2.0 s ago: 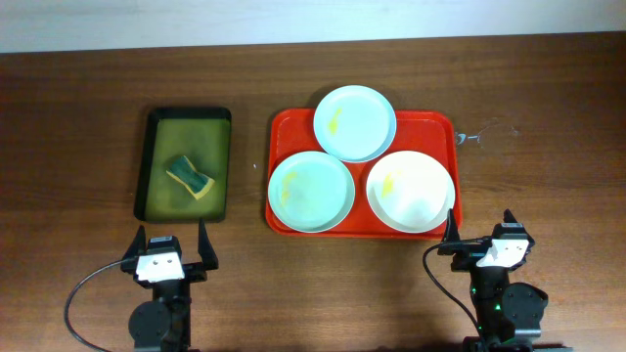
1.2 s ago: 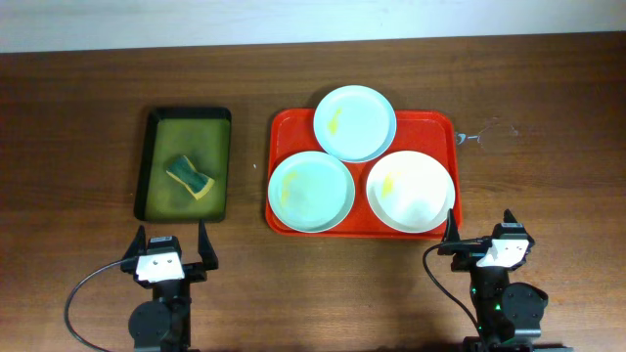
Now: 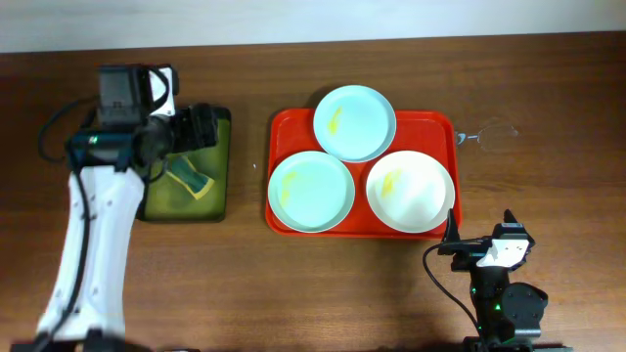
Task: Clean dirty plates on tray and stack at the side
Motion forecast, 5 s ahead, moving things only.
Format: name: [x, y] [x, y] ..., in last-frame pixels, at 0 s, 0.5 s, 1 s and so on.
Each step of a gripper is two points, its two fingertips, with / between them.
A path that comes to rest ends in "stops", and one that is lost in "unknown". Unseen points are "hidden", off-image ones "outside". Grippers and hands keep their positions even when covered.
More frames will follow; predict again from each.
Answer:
green and yellow sponge: [190, 177] [192, 181] [195, 185] [196, 187] [196, 187] [194, 189] [195, 195] [187, 176] [317, 195] [314, 196] [312, 198]
robot's left gripper: [162, 127]/[213, 120] [164, 169]/[196, 139] [178, 175]/[189, 165] [191, 182]/[191, 182] [184, 200]/[211, 176] [192, 196]/[208, 185] [186, 186]/[186, 186] [180, 167]/[180, 167] [313, 174]/[313, 174] [311, 181]/[311, 181] [310, 182]/[310, 182]
robot's right gripper: [451, 210]/[503, 211] [451, 210]/[503, 212] [451, 210]/[503, 212] [451, 210]/[503, 212] [451, 210]/[503, 211] [451, 210]/[503, 211] [451, 210]/[503, 212] [451, 210]/[503, 212] [451, 210]/[503, 212] [439, 204]/[485, 195] [419, 150]/[462, 135]

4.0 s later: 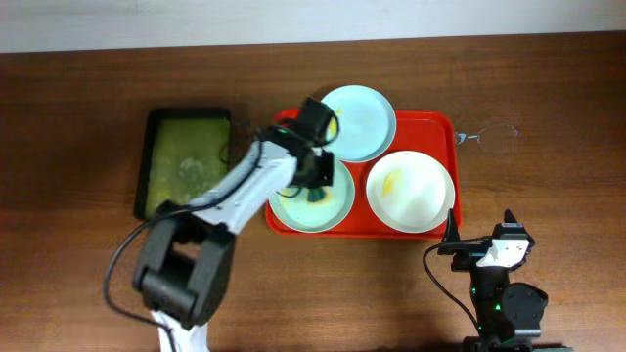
green and yellow sponge: [317, 195] [314, 196] [312, 198] [310, 199] [309, 199] [307, 199] [307, 200] [313, 200] [291, 199] [273, 189] [201, 175]
pale green plate: [311, 192] [311, 192] [311, 192] [311, 192] [311, 192] [314, 192] [316, 192] [316, 192] [315, 192] [317, 183] [327, 143]
robot's left gripper: [313, 174]/[313, 174] [311, 181]/[311, 181] [310, 182]/[310, 182] [309, 183]/[309, 183] [309, 184]/[309, 184] [304, 183]/[307, 183] [298, 184]/[316, 183] [315, 186]/[315, 186] [282, 182]/[282, 182] [274, 180]/[274, 180] [192, 161]/[192, 161]
robot's right gripper: [451, 210]/[503, 212] [439, 204]/[485, 195] [419, 150]/[462, 135] [360, 163]/[383, 163] [345, 180]/[361, 177] [352, 182]/[354, 182] [352, 183]/[354, 182] [353, 182]/[355, 182] [353, 182]/[354, 182] [351, 183]/[352, 183] [348, 113]/[349, 113]

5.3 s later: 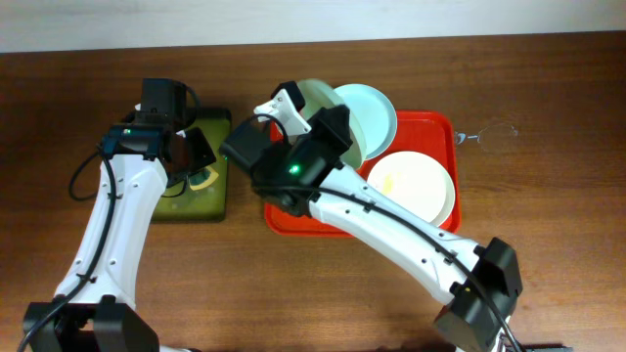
green and yellow sponge: [203, 178] [203, 178] [204, 177] [205, 178] [210, 177] [268, 167] [300, 162] [289, 173] [307, 183] [242, 178] [208, 185]
pale green plate: [328, 124] [526, 106] [513, 122] [506, 132] stops
light blue plate: [356, 122] [356, 122] [358, 123] [345, 138] [323, 163] [321, 168] [321, 168] [321, 168] [321, 168] [323, 165] [333, 142]
robot's left gripper: [193, 162]/[193, 162] [193, 163]/[193, 163] [193, 161]/[193, 161] [195, 163]/[195, 163] [195, 163]/[195, 163] [262, 150]/[262, 150] [300, 162]/[300, 162] [309, 171]/[309, 171] [313, 163]/[313, 163] [251, 159]/[251, 159] [187, 178]/[187, 178]
robot's right gripper: [347, 106]/[348, 106] [556, 126]/[556, 127] [465, 81]/[493, 92] [388, 129]/[400, 128] [349, 156]/[360, 153] [357, 162]/[358, 162] [357, 162]/[358, 162] [357, 162]/[358, 162] [356, 163]/[357, 162] [356, 163]/[356, 162] [355, 103]/[355, 103]

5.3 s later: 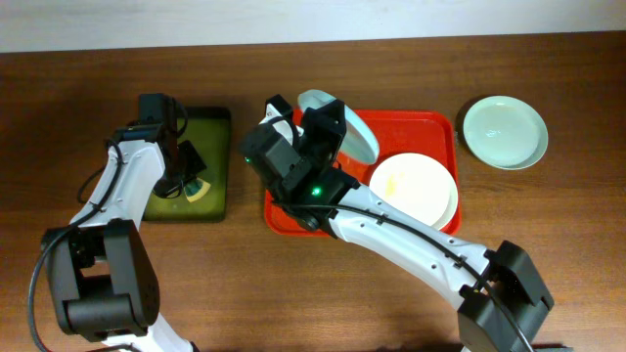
green and yellow sponge: [197, 190] [197, 190] [197, 190] [197, 190] [197, 190] [197, 190] [196, 186] [202, 162] [266, 155] [302, 161] [312, 178]
light blue plate: [338, 127] [488, 109] [502, 119] [506, 130] stops
white plate: [413, 194] [413, 194] [413, 194] [413, 194] [408, 190] [395, 180] [380, 176] [358, 173] [341, 179] [333, 181] [333, 181]
robot's left gripper: [187, 178]/[187, 178] [187, 178]/[187, 178] [187, 178]/[187, 178] [187, 178]/[187, 178] [187, 178]/[187, 178] [187, 178]/[187, 178] [187, 178]/[187, 178] [187, 159]/[187, 159] [215, 138]/[215, 138] [337, 171]/[337, 171] [315, 154]/[315, 154]
robot's right gripper: [341, 103]/[341, 103] [515, 113]/[515, 114] [526, 130]/[552, 147] [415, 185]/[455, 194] [438, 220]/[461, 231] [408, 195]/[430, 204] [407, 181]/[420, 186] [399, 185]/[399, 185] [373, 186]/[373, 186] stops

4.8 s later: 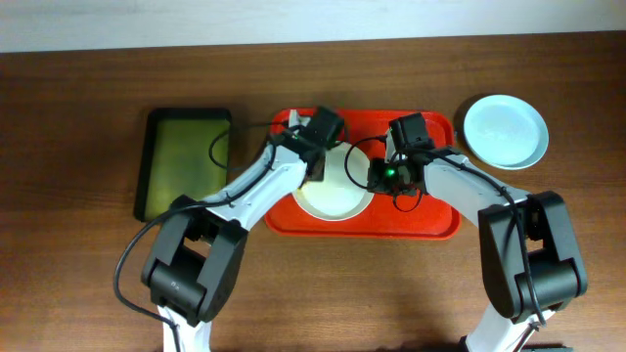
green and yellow sponge: [305, 177] [325, 180] [239, 157] [194, 185] [188, 189] [188, 189] [182, 183] [178, 179] stops
white plate: [333, 181] [333, 181] [334, 175] [344, 136] [340, 132] [404, 120] [470, 123] [506, 130] stops
robot's left gripper: [294, 167]/[294, 167] [320, 168]/[320, 168] [221, 142]/[221, 142] [174, 177]/[178, 174] [157, 188]/[194, 163] [170, 194]/[206, 168] [161, 170]/[200, 144] stops
robot's right gripper: [373, 186]/[373, 186] [373, 185]/[374, 185] [382, 171]/[382, 171] [377, 118]/[377, 118] [360, 100]/[360, 100] [412, 106]/[412, 106] [562, 139]/[562, 139] [512, 141]/[545, 168] [395, 168]/[444, 162] [376, 185]/[424, 173] [412, 220]/[459, 204]

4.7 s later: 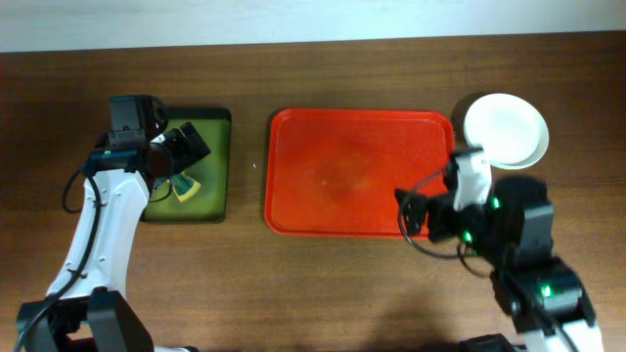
robot's left gripper: [161, 170]/[200, 144] [161, 170]/[200, 144] [161, 170]/[200, 144] [161, 170]/[200, 144] [161, 190]/[201, 163] [168, 227]/[214, 211] [182, 219]/[234, 227] [169, 221]/[222, 224] [157, 224]/[211, 221] [148, 226]/[203, 220] [149, 226]/[203, 221]
robot's right gripper: [395, 191]/[441, 179] [422, 222]/[470, 208] [433, 211]/[482, 207] [437, 212]/[486, 210] stops

